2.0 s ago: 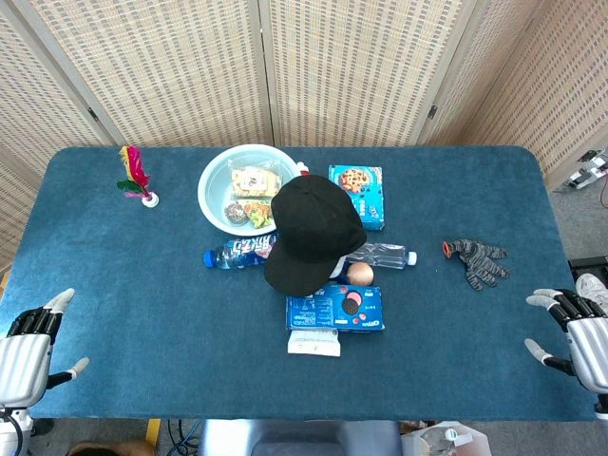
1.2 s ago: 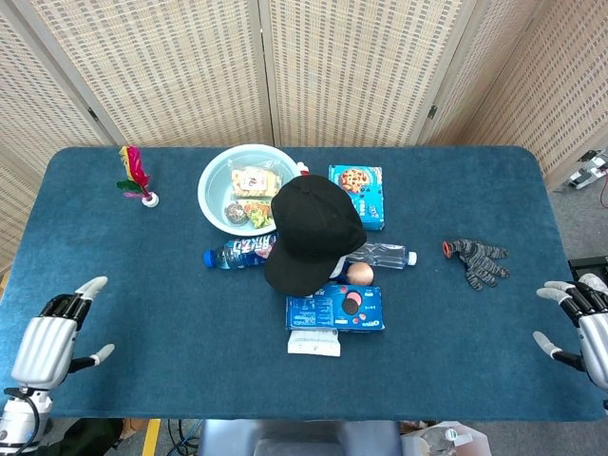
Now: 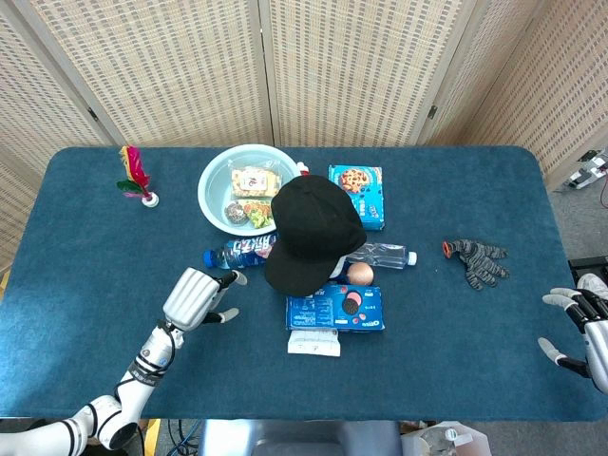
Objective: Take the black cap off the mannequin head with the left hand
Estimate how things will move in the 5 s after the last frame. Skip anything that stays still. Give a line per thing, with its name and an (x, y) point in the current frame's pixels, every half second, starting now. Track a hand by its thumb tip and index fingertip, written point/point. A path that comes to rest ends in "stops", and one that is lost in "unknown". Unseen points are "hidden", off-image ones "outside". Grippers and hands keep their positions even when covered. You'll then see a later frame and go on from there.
left robot hand: (237, 311)/(245, 281) (249, 301)/(256, 269) (255, 295)/(256, 265) (261, 293)/(260, 263) (269, 290)/(266, 261) (276, 291)/(275, 259) (282, 292)/(282, 257) (283, 288)/(282, 249) (274, 279)/(266, 244) (267, 272)/(262, 243) (267, 268)/(268, 244)
right robot hand: (540, 339)/(543, 298) (541, 341)/(546, 299) (543, 341)/(547, 300) (545, 342)/(549, 300) (548, 343)/(552, 301) (550, 344)/(555, 303) stops

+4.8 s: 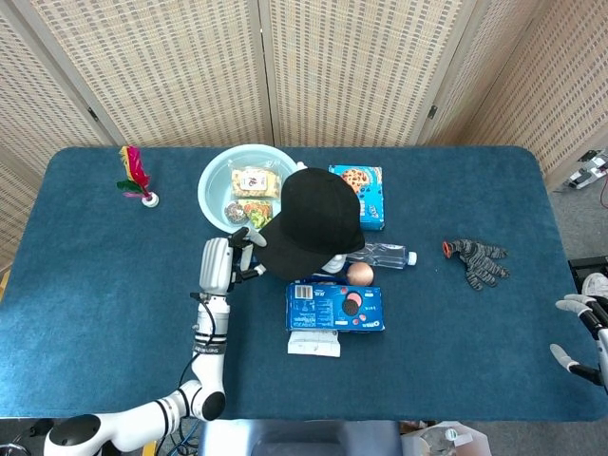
black baseball cap: (313, 224) (319, 226) (318, 227) (320, 220) (325, 203) (318, 187) (294, 173) (229, 158) (164, 192) (153, 233) (163, 237)
left robot hand: (264, 268)/(265, 243) (271, 267)/(273, 246) (270, 270)/(275, 247) (275, 262)/(277, 244) (290, 242)/(291, 226) (302, 216)/(298, 203) (284, 179)/(278, 168) (221, 161)/(213, 152) (157, 198)/(150, 188) (146, 242)/(142, 235) (159, 262)/(159, 250)

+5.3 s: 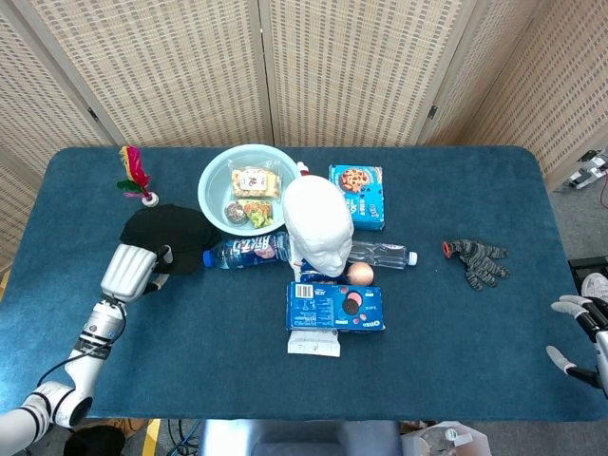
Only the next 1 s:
black baseball cap: (169, 239) (169, 257) (169, 257)
left robot hand: (167, 275)/(170, 259) (149, 303)/(159, 243) (118, 308)/(111, 243)

